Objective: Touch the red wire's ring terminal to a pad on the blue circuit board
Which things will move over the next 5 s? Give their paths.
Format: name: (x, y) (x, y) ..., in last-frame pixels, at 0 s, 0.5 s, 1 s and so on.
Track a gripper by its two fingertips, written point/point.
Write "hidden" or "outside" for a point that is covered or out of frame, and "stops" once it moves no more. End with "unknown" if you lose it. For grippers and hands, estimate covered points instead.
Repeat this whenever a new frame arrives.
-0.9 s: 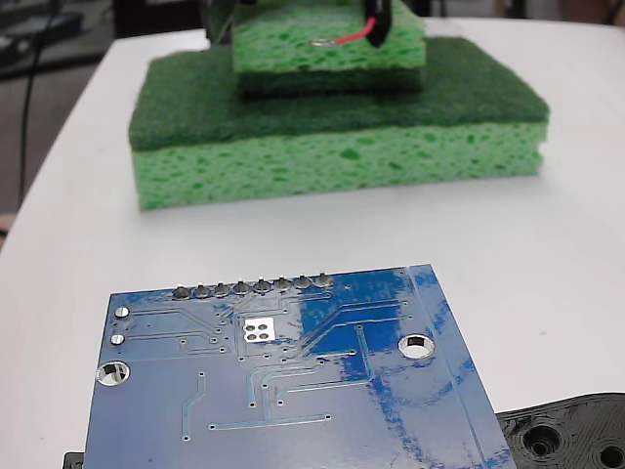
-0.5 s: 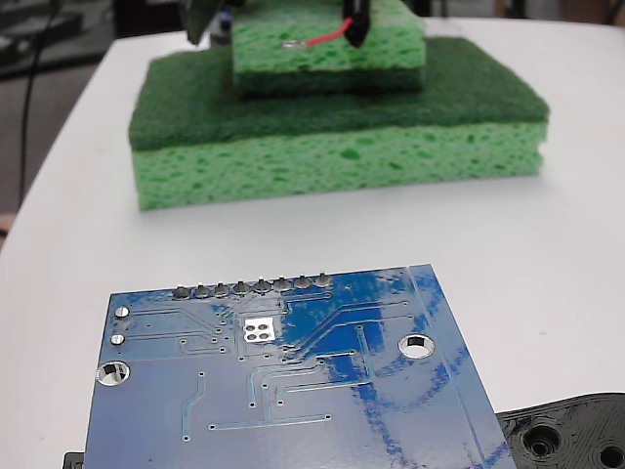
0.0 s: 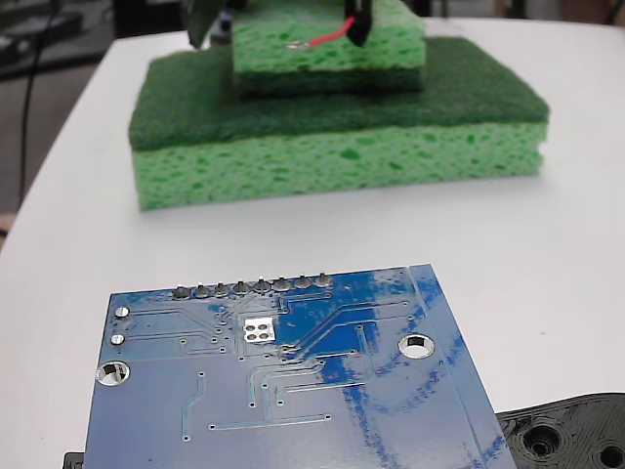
red wire with ring terminal: (326, 38) hidden hidden (371, 96) (332, 171) (300, 251) (298, 274) (300, 284) (302, 291) hidden hidden
black robot gripper: (197, 48)/(359, 46) outside outside (82, 122)/(382, 66) (73, 178)/(353, 119) (69, 242)/(324, 178) (73, 262)/(320, 197) (79, 270)/(321, 205) (84, 279)/(323, 215) (57, 82)/(308, 41) outside

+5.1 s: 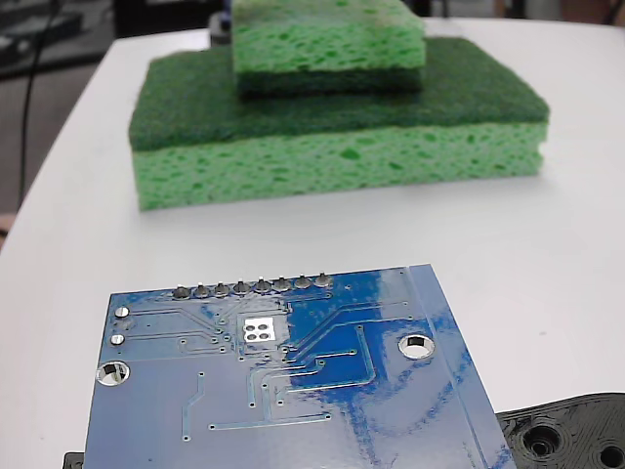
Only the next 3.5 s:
red wire with ring terminal: hidden (381, 35) (385, 36) (389, 36) stops

